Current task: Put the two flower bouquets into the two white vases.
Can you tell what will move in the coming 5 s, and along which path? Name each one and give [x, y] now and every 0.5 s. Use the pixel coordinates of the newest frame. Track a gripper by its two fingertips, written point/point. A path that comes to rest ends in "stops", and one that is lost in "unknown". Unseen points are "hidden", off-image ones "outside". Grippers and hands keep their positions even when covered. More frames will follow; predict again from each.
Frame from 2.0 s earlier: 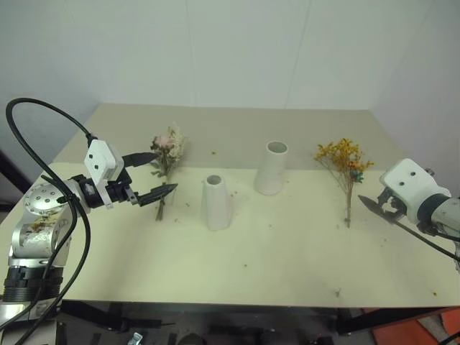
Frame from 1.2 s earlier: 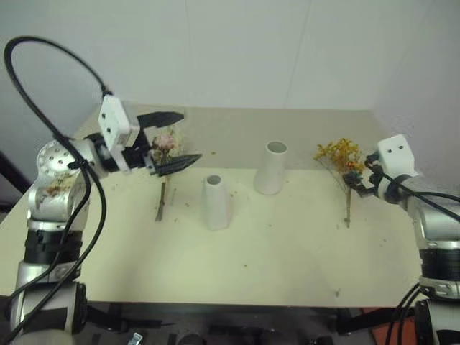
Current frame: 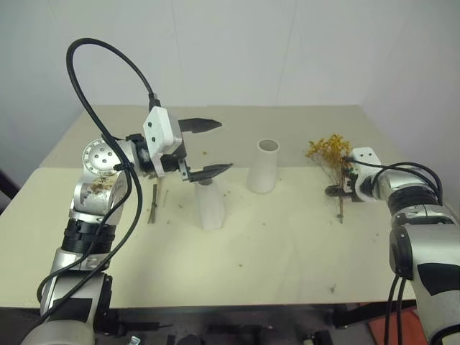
yellow flower bouquet: [336, 167] [336, 132] [336, 87] [324, 33] [285, 47] [283, 52] [280, 62] [267, 98] [268, 105] [271, 105] [275, 105]
left gripper: [222, 124]/[234, 164] [218, 122]/[231, 163] [214, 121]/[228, 161] [206, 124]/[221, 162] [200, 118]/[217, 155] [198, 119]/[216, 156] [198, 121]/[215, 157] [196, 121]/[214, 156] [193, 121]/[211, 156] [178, 126]/[195, 154] [170, 139]/[181, 159]
right gripper: [325, 190]/[343, 171] [331, 169]/[341, 156] [336, 140]/[340, 134] [302, 94]/[306, 92] [266, 103]/[270, 101] [269, 106]/[272, 104] [270, 121]/[273, 119] [267, 126]/[280, 124] [272, 139]/[295, 131] [269, 156]/[289, 139] [259, 174]/[274, 148]

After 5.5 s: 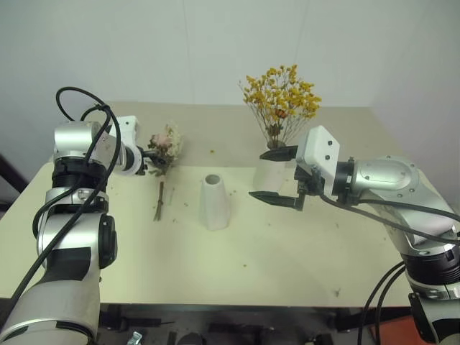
pink and white flower bouquet: [164, 162] [164, 162] [165, 161] [157, 143] [159, 90] [175, 55] [192, 56] [200, 60] [205, 63] [210, 70] [209, 77]
left gripper: [161, 152]/[167, 164] [164, 167]/[169, 174] [169, 176]/[173, 179] [168, 168]/[170, 170] [172, 118]/[173, 123] [188, 90]/[188, 96] [204, 93]/[203, 99] [211, 103]/[210, 109] [213, 114]/[212, 119] [216, 126]/[215, 132] [214, 137]/[214, 142]
right gripper: [249, 193]/[259, 157] [250, 192]/[262, 158] [251, 191]/[266, 158] [253, 188]/[269, 157] [256, 185]/[275, 154] [261, 181]/[283, 152] [270, 186]/[293, 158] [271, 187]/[294, 160] [266, 185]/[289, 158] stops

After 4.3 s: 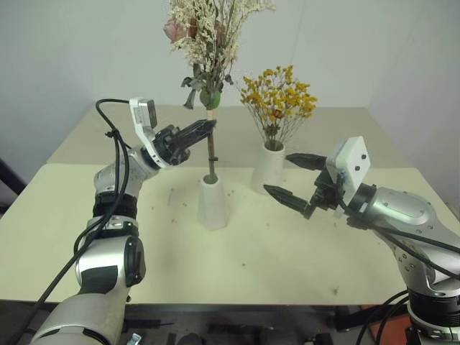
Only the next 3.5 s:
pink and white flower bouquet: [210, 66] [210, 75] [208, 80] [208, 88] [206, 110] [204, 124] stops
left gripper: [216, 120]/[215, 126] [215, 135]/[214, 140] [213, 140]/[213, 145] [211, 146]/[214, 150] [196, 154]/[200, 166] [173, 159]/[180, 176] [149, 166]/[159, 185] [133, 172]/[146, 193]
right gripper: [263, 185]/[285, 157] [263, 186]/[285, 158] [263, 187]/[286, 159] [264, 188]/[286, 160] [265, 188]/[287, 160] [274, 191]/[297, 163] [320, 202]/[344, 175] [351, 209]/[376, 183]

